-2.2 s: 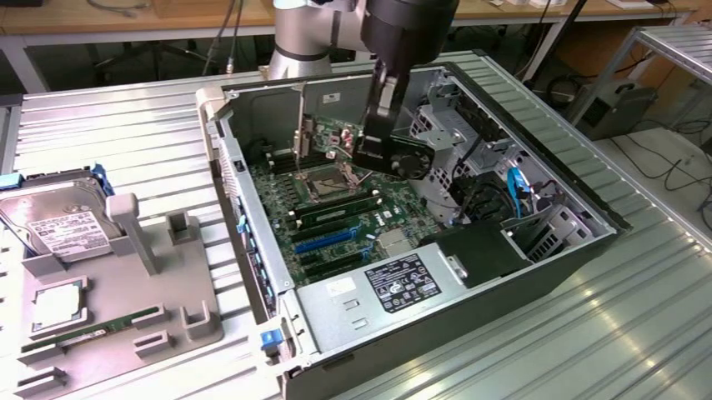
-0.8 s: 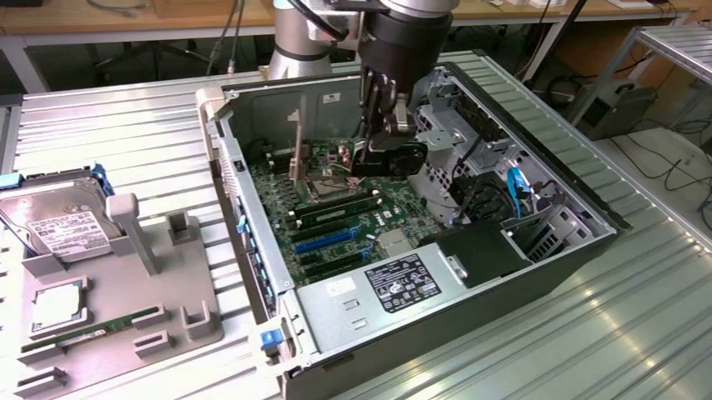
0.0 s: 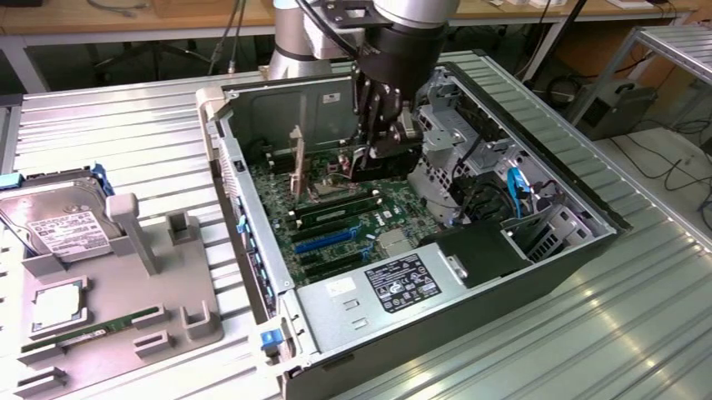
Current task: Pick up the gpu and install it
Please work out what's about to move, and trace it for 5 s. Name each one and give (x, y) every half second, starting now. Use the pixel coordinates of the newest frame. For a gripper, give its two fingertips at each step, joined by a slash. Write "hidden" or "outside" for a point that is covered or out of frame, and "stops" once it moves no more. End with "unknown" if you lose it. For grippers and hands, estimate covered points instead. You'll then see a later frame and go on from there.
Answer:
graphics card: (357, 167) (352, 177) (345, 187) (340, 194) (337, 201) (334, 205) (332, 208) (331, 211) (329, 214) stops
gripper: (364, 154)/(369, 163) (361, 165)/(366, 175) (351, 175)/(356, 186) (346, 182)/(350, 192) (341, 190)/(346, 200) (340, 195)/(345, 205) (338, 198)/(343, 208) (337, 203)/(341, 213) (336, 207)/(340, 216) stops

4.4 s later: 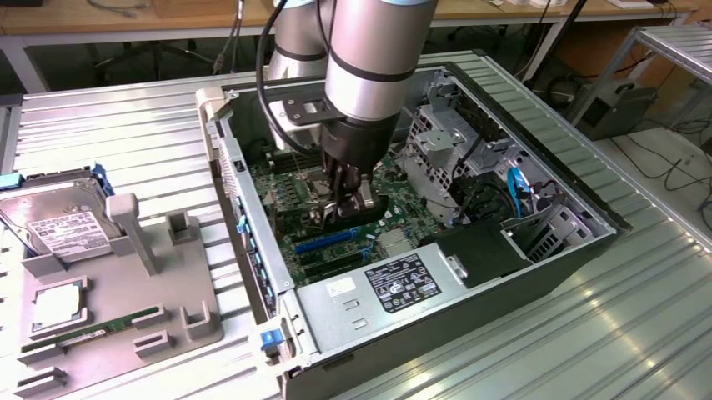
gripper: (335, 208)/(339, 218) (334, 209)/(338, 219) (332, 211)/(336, 221) (329, 215)/(334, 224) (327, 218)/(332, 227) stops

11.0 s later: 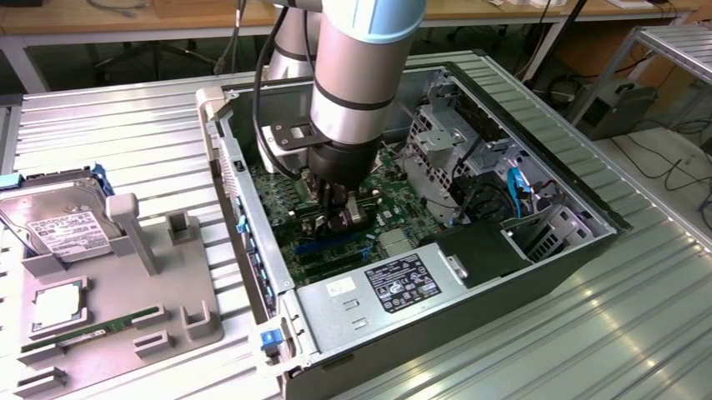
gripper: (324, 220)/(328, 230) (324, 222)/(328, 232) (323, 223)/(328, 233) (323, 224)/(327, 234) (322, 223)/(326, 233) (321, 222)/(326, 231) (321, 222)/(325, 232) (321, 223)/(325, 232) (320, 221)/(326, 234) (320, 213)/(328, 231) (321, 206)/(329, 224)

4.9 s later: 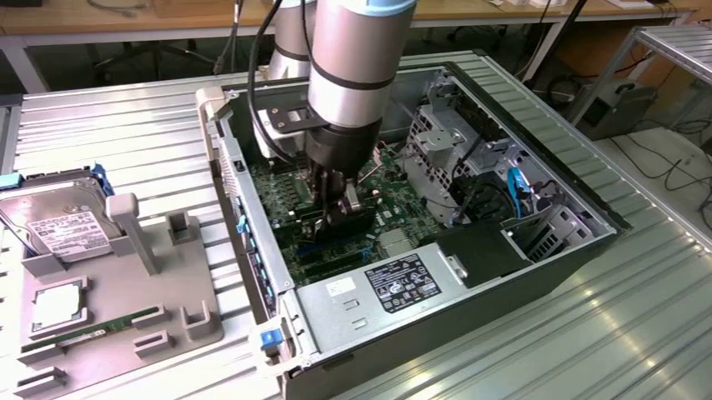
gripper: (321, 208)/(329, 225) (322, 201)/(330, 218) (325, 206)/(326, 209) (325, 210)/(325, 210) (325, 210)/(325, 210) (325, 210)/(325, 210) (325, 210)/(325, 210) (324, 211)/(324, 211) (323, 215)/(324, 215) (323, 218)/(323, 218) (324, 208)/(324, 208)

